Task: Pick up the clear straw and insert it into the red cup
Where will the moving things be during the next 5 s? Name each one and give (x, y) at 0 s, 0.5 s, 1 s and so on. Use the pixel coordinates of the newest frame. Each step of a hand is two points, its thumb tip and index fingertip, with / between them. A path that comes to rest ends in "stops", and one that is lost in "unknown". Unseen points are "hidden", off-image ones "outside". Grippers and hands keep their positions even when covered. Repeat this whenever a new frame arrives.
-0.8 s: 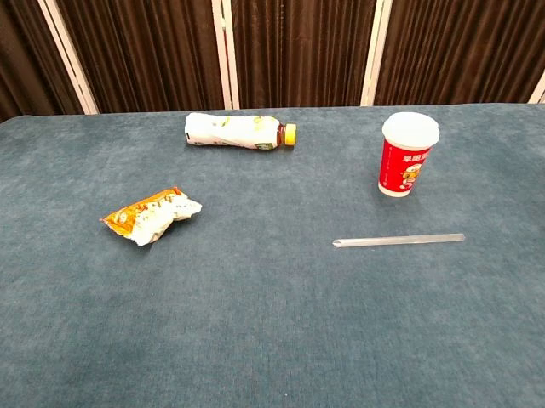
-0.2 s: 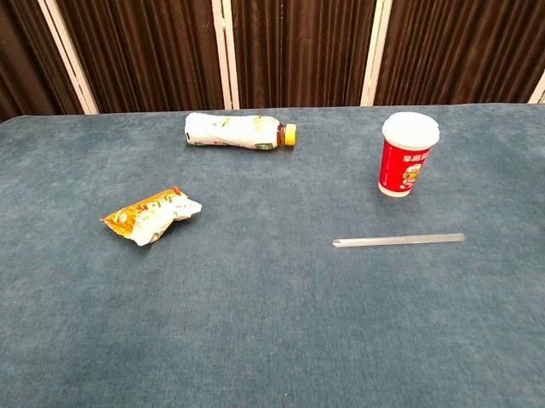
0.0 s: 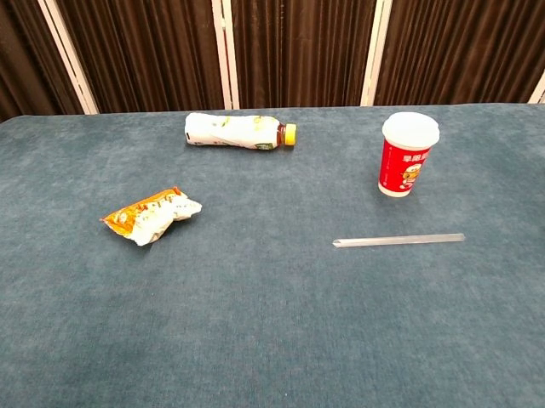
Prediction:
clear straw: (399, 241) (399, 241) (399, 241) (399, 241) (399, 241) (399, 241) (399, 241) (399, 241) (398, 238) (395, 239) (406, 216)
five-fingered robot hand: outside outside (443, 230)/(438, 201) (417, 236)/(415, 212) (399, 240)/(398, 220) (392, 243)/(389, 227) (377, 247)/(375, 232) (374, 247)/(371, 237) (373, 245)/(371, 237) (369, 245)/(366, 237) (385, 217)/(384, 207)

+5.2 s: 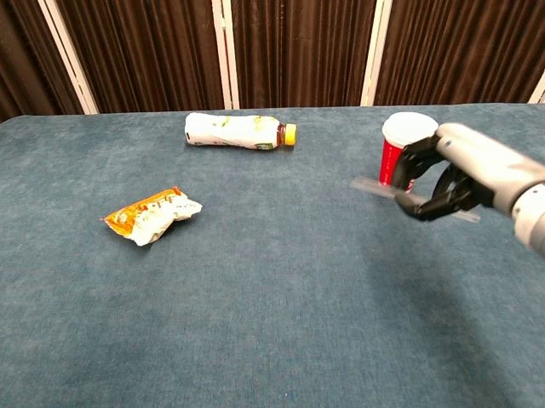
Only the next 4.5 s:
clear straw: (415, 200) (456, 75) (455, 43) (440, 53) (435, 60) (431, 67) (430, 72) (426, 85) (417, 121) (412, 134)
five-fingered robot hand: (398, 198)/(398, 186) (459, 50)/(454, 47) (465, 6)/(459, 3) (450, 13)/(446, 10) (444, 23)/(441, 19) (440, 31)/(438, 27) (438, 37)/(437, 33) (436, 47)/(437, 42) (430, 62)/(433, 54) (459, 61)/(472, 41)

